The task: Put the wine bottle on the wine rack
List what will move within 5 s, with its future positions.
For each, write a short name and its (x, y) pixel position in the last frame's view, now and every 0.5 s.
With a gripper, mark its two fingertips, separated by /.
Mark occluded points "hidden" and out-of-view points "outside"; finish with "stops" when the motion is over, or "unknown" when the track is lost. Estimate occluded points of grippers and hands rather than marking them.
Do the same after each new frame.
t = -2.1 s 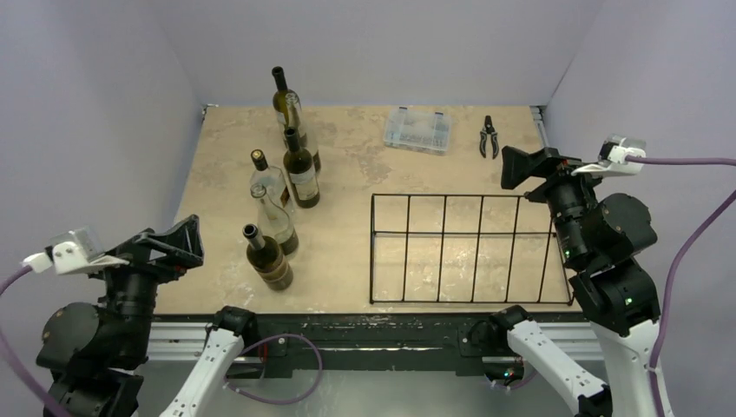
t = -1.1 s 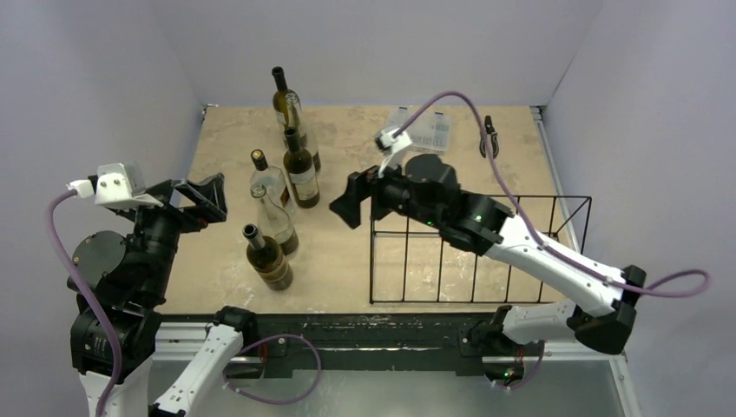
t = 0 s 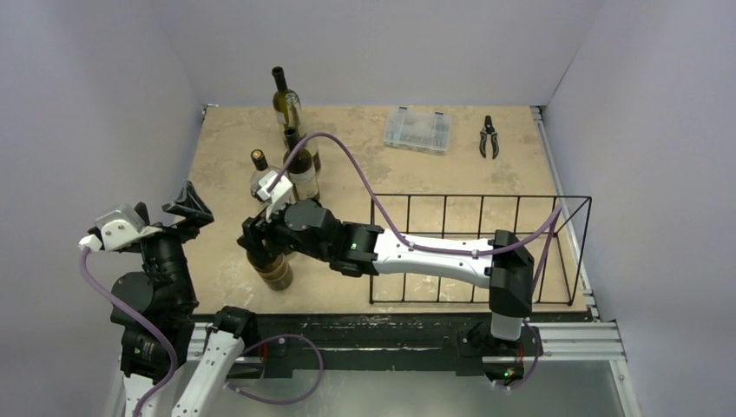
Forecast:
dark wine bottle with tan label: (269, 260) (269, 260) (271, 262) (274, 268) (320, 248) (398, 246) (458, 242) (476, 216) (492, 191) (533, 148) (569, 168)
robot's left gripper: (142, 201)/(187, 180) (143, 201)/(187, 180) (142, 202)/(186, 180) (140, 203)/(184, 180) (142, 202)/(185, 179) (148, 200)/(189, 179) (154, 197)/(195, 178) (160, 195)/(200, 176) (167, 192)/(206, 175) (172, 190)/(212, 173) (182, 186)/(221, 172)
robot's right gripper: (239, 240)/(259, 220) (238, 237)/(254, 221) (241, 234)/(252, 224) (254, 233)/(263, 224) (304, 209)/(315, 200) (412, 198)/(423, 192) (465, 196)/(479, 192) (518, 163)/(534, 163) (517, 106)/(536, 109) (567, 77)/(585, 83) (612, 101)/(628, 109)

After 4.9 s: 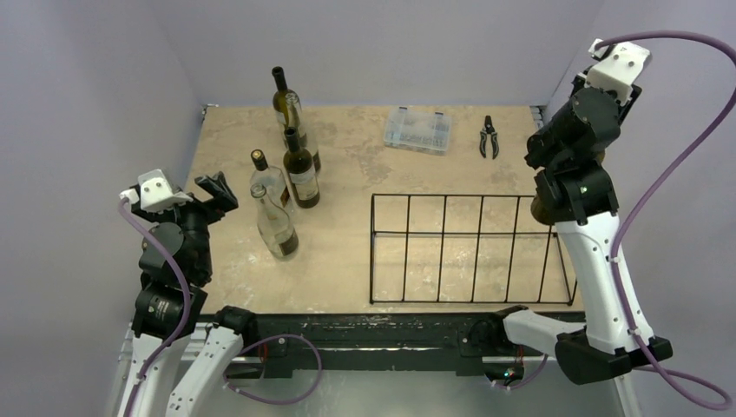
dark wine bottle with tan label: (568, 166) (575, 184) (578, 202) (577, 219) (572, 236) (569, 248) (568, 250) (567, 252) stops
robot's left gripper: (180, 187)/(220, 172) (191, 184)/(229, 171) (199, 185)/(237, 174) (197, 186)/(236, 176) (197, 187)/(236, 177) (196, 187)/(235, 177) stops
robot's right gripper: (612, 96)/(628, 104) (612, 132)/(627, 139) (607, 146)/(621, 153) (604, 161)/(618, 167) (584, 196)/(596, 202) (583, 199)/(595, 205) (584, 200)/(595, 207) (583, 199)/(594, 205) (573, 202)/(589, 210) (563, 200)/(595, 215) (563, 184)/(600, 204)

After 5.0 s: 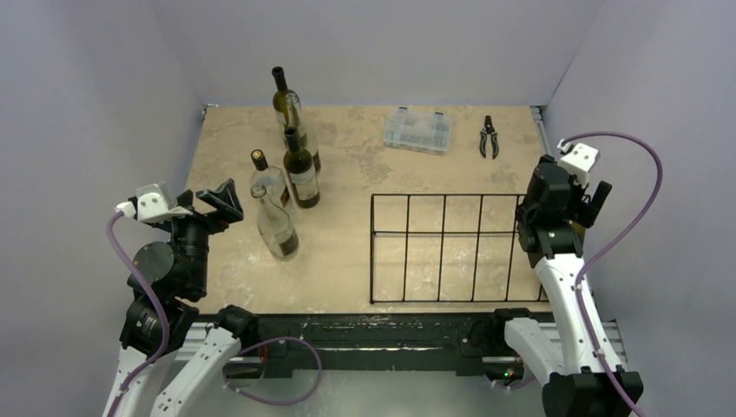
robot's right gripper: (562, 182)/(600, 202) (563, 169)/(601, 192) (591, 161)/(621, 185) (579, 177)/(606, 197) (578, 190)/(601, 208) (581, 165)/(615, 188) (510, 137)/(545, 153) (412, 159)/(444, 160) (313, 192)/(345, 179) (257, 205)/(285, 189) (247, 202)/(271, 189)

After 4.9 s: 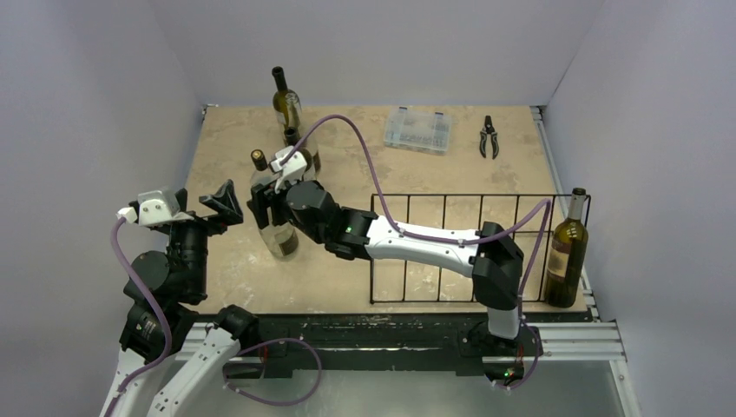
clear wine bottle with black label: (276, 227) (276, 227) (270, 233) (274, 230) (289, 217) (341, 191) (452, 186) (508, 205) hidden hidden hidden
robot's right gripper: (249, 202)/(274, 189) (248, 204)/(264, 194) (247, 206)/(261, 196) (259, 215)/(270, 208) (276, 190)/(289, 183) (326, 152)/(340, 146) (463, 135)/(480, 132) (508, 159)/(527, 157) (502, 153)/(520, 152) (535, 143)/(554, 145) (548, 141)/(566, 144)

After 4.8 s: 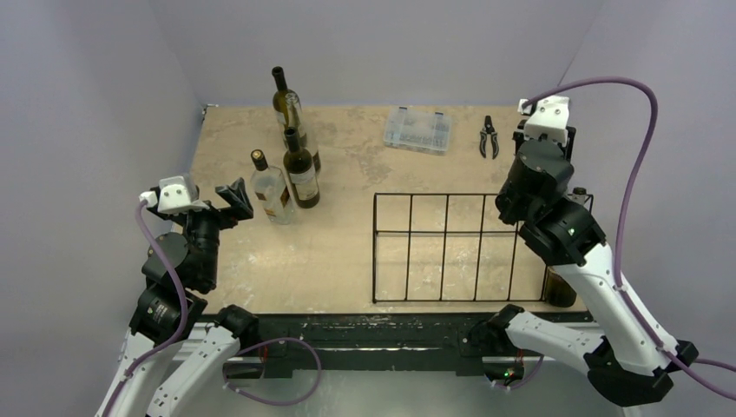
clear wine bottle with black label: hidden (532, 199) (531, 236) (529, 251) stops
robot's left gripper: (198, 185)/(241, 178) (202, 185)/(245, 178) (208, 184)/(250, 178) stops
robot's right gripper: (550, 139)/(568, 142) (537, 155)/(553, 157) (531, 188)/(545, 190) (535, 205)/(548, 209) (532, 202)/(550, 209) (519, 190)/(546, 201) (500, 170)/(534, 182) (449, 160)/(479, 161) (371, 169)/(399, 163) (334, 160)/(367, 155) (293, 149)/(325, 142)

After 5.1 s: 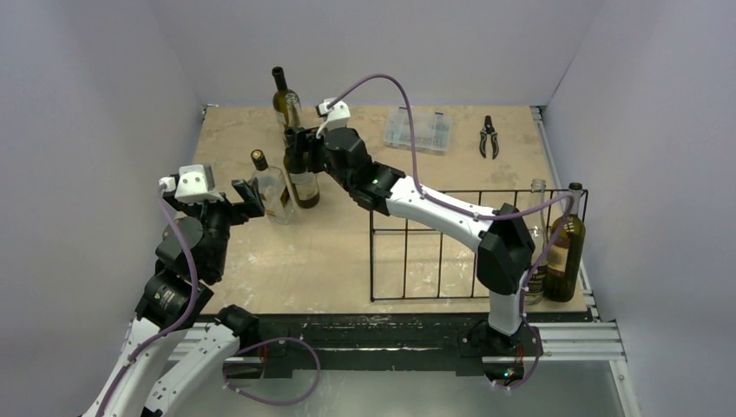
dark wine bottle with white label: (301, 174) (301, 174) (306, 174) (311, 174) (344, 129) (407, 151) (451, 169) (493, 173) hidden hidden (497, 190)
robot's right gripper: (288, 149)/(316, 143) (286, 149)/(306, 144) (285, 149)/(299, 144) (297, 148)/(307, 144) (346, 97)/(359, 93) (429, 116)/(442, 115) (468, 135)/(481, 134) (510, 137)/(525, 138) (511, 146)/(526, 147) (511, 145)/(525, 147) (502, 151)/(515, 153)

